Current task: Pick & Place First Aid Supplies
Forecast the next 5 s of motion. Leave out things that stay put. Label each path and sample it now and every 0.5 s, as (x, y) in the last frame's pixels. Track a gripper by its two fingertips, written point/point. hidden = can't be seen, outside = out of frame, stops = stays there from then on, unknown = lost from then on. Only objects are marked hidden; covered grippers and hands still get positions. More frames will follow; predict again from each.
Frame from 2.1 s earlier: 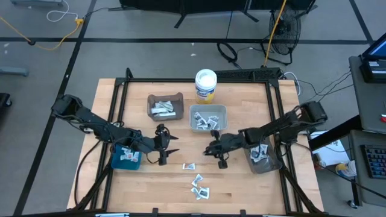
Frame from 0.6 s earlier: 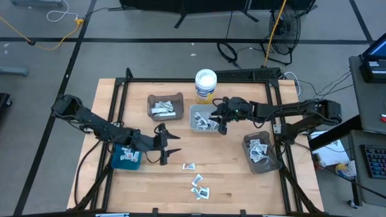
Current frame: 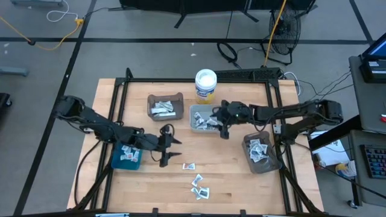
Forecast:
small white sachet: (189, 166) (189, 166) (189, 166) (189, 166) hidden hidden hidden hidden (135, 146) (132, 150) (130, 154)
robot's left gripper: (182, 143)/(182, 153) (191, 158)/(189, 167) (190, 161)/(188, 170) (187, 161)/(187, 166) (186, 161)/(186, 161) (169, 146)/(170, 147) (158, 143)/(158, 144) (142, 142)/(143, 142) (129, 144)/(129, 145) (128, 144)/(129, 145) (122, 147)/(122, 148)
robot's right gripper: (209, 123)/(210, 115) (213, 139)/(211, 131) (219, 142)/(217, 133) (226, 138)/(226, 130) stops

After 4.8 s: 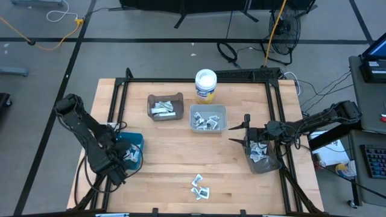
robot's left gripper: (122, 145)/(122, 146) (124, 148)/(124, 148) (122, 144)/(125, 146) (122, 138)/(128, 143) (154, 133)/(158, 140) (160, 135)/(164, 142) (162, 140)/(165, 147) stops
robot's right gripper: (228, 138)/(228, 129) (228, 138)/(228, 129) (228, 138)/(228, 130) (228, 138)/(228, 129) (226, 149)/(224, 140) (215, 177)/(210, 169) (208, 196)/(203, 188) (207, 197)/(202, 189) (207, 192)/(204, 184) (208, 193)/(206, 185) (208, 191)/(207, 186)

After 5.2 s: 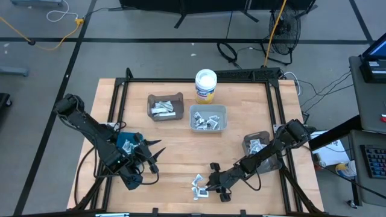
square white packet: (203, 192) (203, 192) (203, 192) (202, 191) (202, 190) (201, 183) (203, 139) (202, 119) stops
robot's left gripper: (162, 140)/(166, 147) (162, 140)/(166, 147) (162, 140)/(166, 147) (162, 140)/(166, 147) (162, 140)/(166, 147) (162, 140)/(166, 147) (162, 140)/(166, 147) (162, 140)/(166, 147) (162, 140)/(166, 147) (180, 155)/(181, 163) (196, 168)/(195, 176)
robot's right gripper: (208, 191)/(207, 187) (207, 191)/(206, 185) (206, 189)/(205, 183) (205, 185)/(205, 185) (205, 184)/(205, 184) (203, 180)/(203, 180) (207, 137)/(207, 137) (212, 112)/(212, 112) (214, 115)/(215, 113) (209, 125)/(211, 119) (224, 150)/(223, 144)

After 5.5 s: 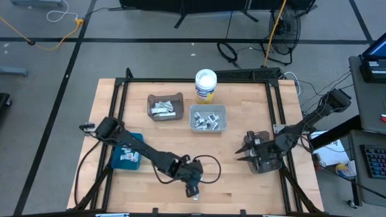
small white sachet: (197, 180) hidden hidden hidden hidden hidden hidden hidden hidden (135, 153) hidden
robot's left gripper: (197, 175)/(199, 182) (194, 176)/(196, 183) (196, 178)/(198, 186) (194, 175)/(196, 184) (191, 172)/(192, 176) (190, 173)/(190, 173) (182, 163)/(182, 163) (157, 150)/(157, 150) (138, 151)/(138, 151) (127, 154)/(127, 154) (126, 152)/(129, 155)

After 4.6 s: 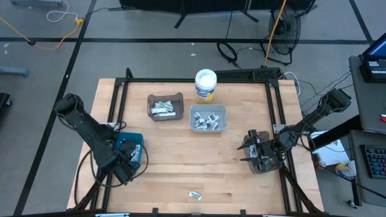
robot's left gripper: (127, 154)/(127, 154) (125, 151)/(130, 155) (153, 156)/(157, 163) (181, 173)/(181, 181) (193, 183)/(192, 190) (194, 189)/(192, 196) (194, 188)/(192, 194) (194, 189)/(192, 195) (194, 189)/(192, 195) (193, 190)/(192, 195) (193, 191)/(193, 191)

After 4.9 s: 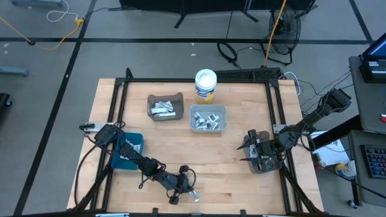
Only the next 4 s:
narrow white sachet: (195, 195) (191, 177) (188, 159) (166, 152) (148, 150) (137, 151) (130, 154) stops
robot's left gripper: (193, 191)/(192, 191) (195, 187)/(195, 187) (186, 157)/(186, 157) (162, 148)/(162, 148) (144, 147)/(144, 147) (130, 148)/(130, 148) (123, 151)/(123, 151) (124, 150)/(128, 153) (142, 141)/(147, 149)

